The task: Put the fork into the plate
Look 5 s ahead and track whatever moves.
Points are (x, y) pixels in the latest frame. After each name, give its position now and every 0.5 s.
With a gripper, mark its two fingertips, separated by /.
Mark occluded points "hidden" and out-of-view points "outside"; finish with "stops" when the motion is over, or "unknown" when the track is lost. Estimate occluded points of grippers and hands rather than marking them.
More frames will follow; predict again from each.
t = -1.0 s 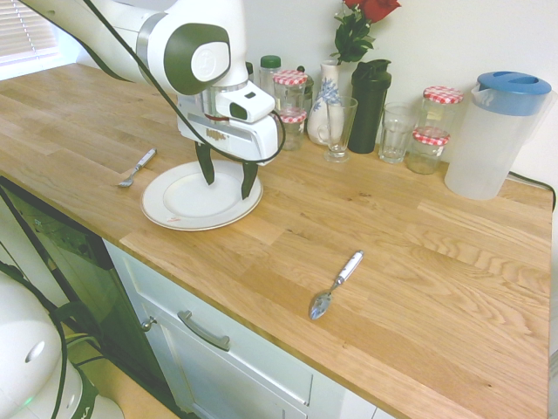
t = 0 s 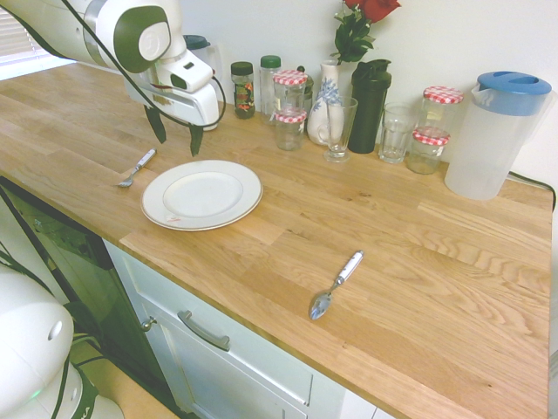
fork with white handle: (137, 168) (137, 168) (137, 168) (137, 168) (137, 168) (137, 168) (137, 168) (135, 169) (131, 165) (135, 152) (155, 169)
gripper: (192, 150)/(163, 138) (164, 135)/(138, 126) (153, 144)/(128, 135) (160, 158)/(134, 150) (162, 163)/(135, 156) (163, 159)/(137, 154) (160, 157)/(135, 153) (154, 156)/(144, 154) (153, 153)/(151, 153) (158, 128)/(157, 128) (189, 133)/(189, 132)

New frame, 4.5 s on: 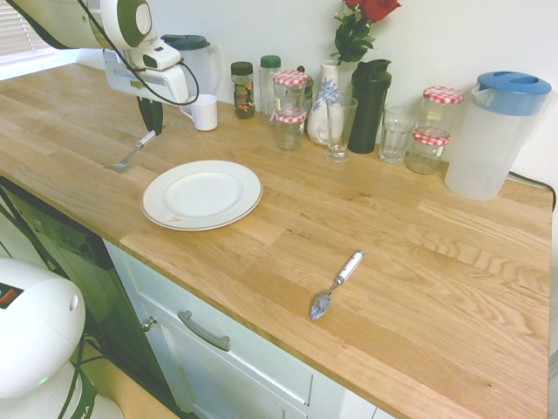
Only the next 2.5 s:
fork with white handle: (133, 151) (154, 168) (174, 184) (185, 195) (188, 194) (190, 193)
gripper: (157, 129)/(157, 129) (186, 131)/(186, 131) (209, 161)/(208, 161) (216, 175)/(215, 175) stops

